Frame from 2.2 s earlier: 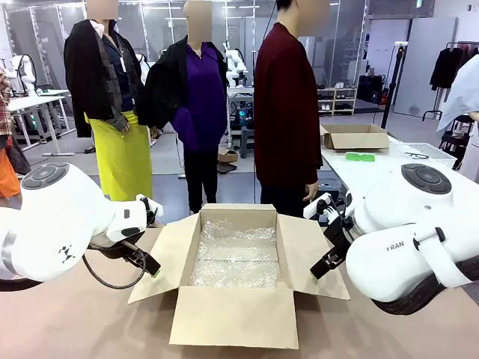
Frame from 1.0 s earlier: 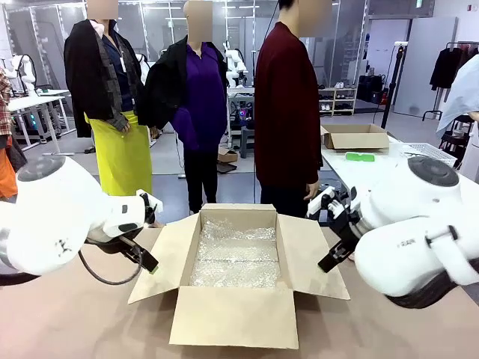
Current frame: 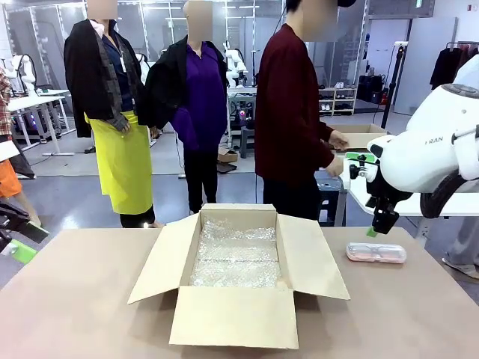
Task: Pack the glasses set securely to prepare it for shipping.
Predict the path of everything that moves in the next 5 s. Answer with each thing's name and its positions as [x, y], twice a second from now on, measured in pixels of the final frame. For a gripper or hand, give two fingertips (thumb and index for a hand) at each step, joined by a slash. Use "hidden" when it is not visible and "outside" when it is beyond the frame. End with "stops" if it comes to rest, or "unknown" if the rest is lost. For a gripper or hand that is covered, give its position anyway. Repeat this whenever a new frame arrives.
pink glasses case with clear lid: [376, 253] [376, 253] [376, 253] [376, 253] [376, 253] [376, 253] [376, 252] [375, 249] [377, 231] [375, 211] [332, 203]
green glasses case with clear lid: [360, 156] [359, 155] hidden hidden [345, 129] [344, 130] [342, 133] [341, 140] stops
black-framed glasses: hidden hidden hidden hidden [344, 127] [343, 129] [342, 132] [341, 139] stops
hand on the left: [342, 165]/[341, 174] outside outside outside [347, 120]/[349, 125] [346, 124]/[347, 131] [343, 131]/[343, 139] [341, 136]/[339, 144] [334, 167]/[328, 173] [319, 191]/[310, 196] [320, 182]/[314, 188]
hand on the right: [346, 141]/[348, 147] [354, 150]/[359, 154] outside outside [332, 129]/[341, 135] [331, 130]/[339, 137] [330, 133]/[336, 140] [331, 138]/[337, 146] [335, 135]/[343, 143] stops
robot's right gripper: [370, 209]/[369, 234] [372, 213]/[374, 238] [384, 222]/[393, 241] [385, 238]/[396, 256] [378, 244]/[389, 261] [372, 248]/[383, 265] [372, 255]/[378, 267] [371, 252]/[377, 263] [371, 234]/[376, 246] [377, 209]/[381, 221] [338, 201]/[342, 211]

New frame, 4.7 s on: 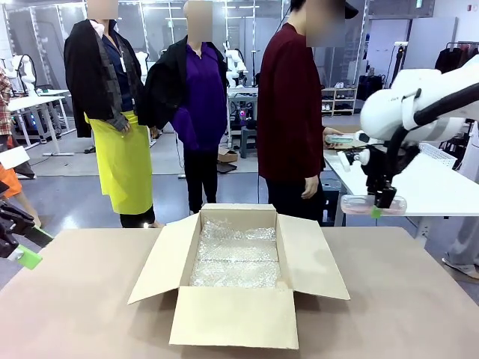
pink glasses case with clear lid: [373, 205] [305, 202] [261, 209] [242, 223] [240, 236] [241, 244] stops
green glasses case with clear lid: [340, 138] [342, 138] hidden hidden [344, 188] [358, 226] [367, 253] stops
black-framed glasses: [340, 138] [342, 137] hidden hidden hidden [367, 251] stops
hand on the left: [311, 195]/[303, 198] [326, 173]/[321, 181] [335, 163]/[332, 170] outside [341, 193]/[335, 202] [355, 229]/[360, 233] [359, 234]/[369, 237] [352, 209]/[358, 215] outside [317, 195]/[312, 201] [312, 195]/[304, 199]
robot's right gripper: [371, 207]/[376, 218] [308, 201]/[310, 211] [253, 211]/[252, 221] [243, 224]/[241, 234] [240, 238]/[238, 248] [241, 238]/[239, 249] [240, 234]/[238, 249] [241, 234]/[238, 249] [241, 234]/[238, 249] [241, 234]/[239, 249] [257, 213]/[256, 228]

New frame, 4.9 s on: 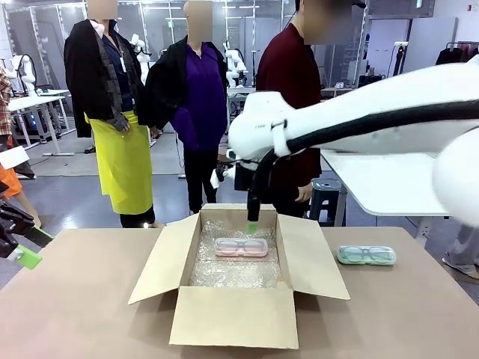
green glasses case with clear lid: [366, 255] [366, 255] [366, 255] [366, 255] [366, 255] [366, 255] [366, 255] [366, 255] [366, 255] [366, 254] [371, 231]
black-framed glasses: [366, 254] [366, 254] [366, 254] [366, 254] [366, 254] [366, 254] [366, 254] [366, 254] [366, 254] [366, 253] [371, 231]
clear bubble wrap sheet: [367, 169] [367, 169] [367, 169] [359, 177] [351, 173] [348, 171] [364, 171] hidden hidden hidden [400, 183]
hand on the left: [307, 197]/[298, 201] [333, 185]/[329, 192] [350, 183]/[350, 191] [350, 173]/[355, 179] [340, 172]/[339, 179] [339, 167]/[336, 177] outside outside [436, 191]/[439, 196] [436, 187]/[441, 192] [439, 192]/[446, 197]
hand on the right: outside outside [338, 147]/[344, 150] [336, 162]/[351, 165] [334, 157]/[342, 159] [340, 151]/[346, 153] [366, 149]/[373, 151] outside outside outside outside
robot's right gripper: [250, 218]/[249, 233] [308, 203]/[312, 221] [359, 209]/[369, 230] [368, 220]/[379, 240] [365, 225]/[375, 244] [363, 239]/[374, 256] [364, 247]/[375, 263] [362, 255]/[373, 272] [363, 261]/[365, 264] [360, 255]/[368, 266] [365, 235]/[371, 246]

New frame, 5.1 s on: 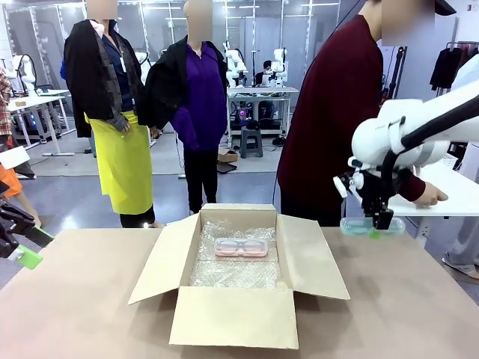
green glasses case with clear lid: [373, 226] [356, 211] [319, 204] [257, 213] [241, 220] [242, 234] [246, 251] [244, 262] [243, 264] stops
black-framed glasses: [373, 225] [356, 211] [319, 203] [257, 211] [241, 219] [242, 233] [246, 249] [244, 260] [243, 263] stops
clear bubble wrap sheet: [400, 183] [393, 181] [384, 179] [372, 177] [363, 178] [350, 178] [345, 173] [398, 119] hidden hidden hidden
hand on the left: [440, 193]/[448, 198] [420, 186]/[430, 192] [393, 182]/[404, 187] [372, 182]/[379, 187] [365, 179]/[370, 186] outside outside [385, 105]/[392, 107] outside outside outside
hand on the right: outside outside outside [361, 151]/[369, 151] [346, 140]/[354, 141] [333, 125]/[340, 126] [325, 111]/[332, 112] outside outside outside outside
robot's right gripper: [367, 229]/[373, 240] [366, 204]/[373, 215] [319, 204]/[324, 214] [255, 216]/[256, 227] [238, 221]/[238, 232] [241, 239]/[240, 249] [249, 251]/[248, 261] [244, 263]/[243, 273] [242, 262]/[241, 276] [241, 254]/[239, 270] [240, 252]/[239, 267]

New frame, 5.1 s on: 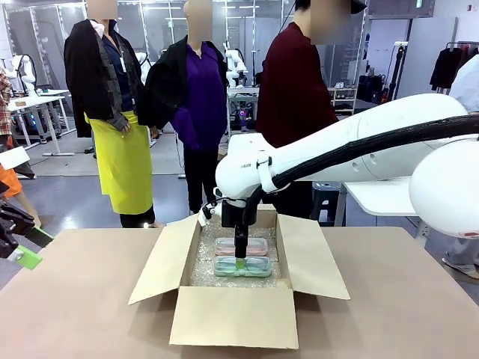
hand on the left: outside outside outside [372, 145]/[382, 153] [372, 151]/[381, 158] stops
robot's left gripper: [38, 265]/[50, 244] [38, 265]/[50, 244] [38, 265]/[50, 244] [46, 256]/[56, 245] [88, 220]/[91, 231] [119, 228]/[117, 244] [133, 230]/[128, 246] [134, 231]/[129, 247] [139, 241]/[133, 262] [147, 247]/[141, 269] [154, 253]/[147, 278]
robot's right gripper: [240, 252]/[239, 268] [240, 252]/[239, 268] [240, 252]/[239, 268] [242, 230]/[241, 245] [283, 192]/[286, 208] [349, 202]/[351, 220] [380, 210]/[379, 230] [373, 212]/[372, 231] stops

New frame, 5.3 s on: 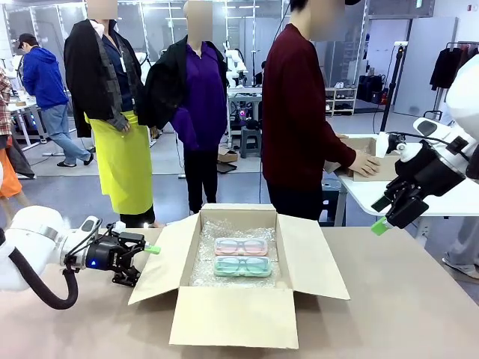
pink glasses case with clear lid: [241, 248] [241, 248] [241, 247] [235, 248] [208, 252] [153, 246] [126, 245] [122, 245] stops
green glasses case with clear lid: [242, 266] [242, 266] [242, 266] [236, 267] [206, 273] [148, 266] [122, 264] [116, 264] stops
black-framed glasses: [242, 264] [242, 264] [242, 264] [236, 265] [206, 271] [148, 264] [122, 263] [116, 263] stops
open cardboard box lined with bubble wrap: [238, 271] [238, 271] [237, 270] [229, 271] [194, 276] [130, 269] [103, 268] [96, 268] stops
plain brown cardboard box: [368, 158] [368, 158] [368, 158] [368, 158] [368, 158] [368, 158] [368, 158] [368, 158] [364, 157] [356, 156] [343, 156]
hand on the left: [370, 155]/[381, 162] [370, 155]/[381, 162] [370, 155]/[381, 162] [370, 155]/[381, 162] [370, 155]/[381, 162] [370, 155]/[381, 162] [370, 155]/[381, 162] [370, 155]/[381, 163] [366, 152]/[373, 162] [357, 149]/[360, 161] [338, 149]/[344, 162]
robot's left gripper: [161, 257]/[157, 276] [161, 254]/[159, 268] [152, 249]/[152, 250] [151, 247]/[151, 248] [115, 245]/[115, 246] [47, 237]/[47, 238] [19, 244]/[19, 245] [11, 240]/[12, 249] [4, 230]/[6, 245] outside outside

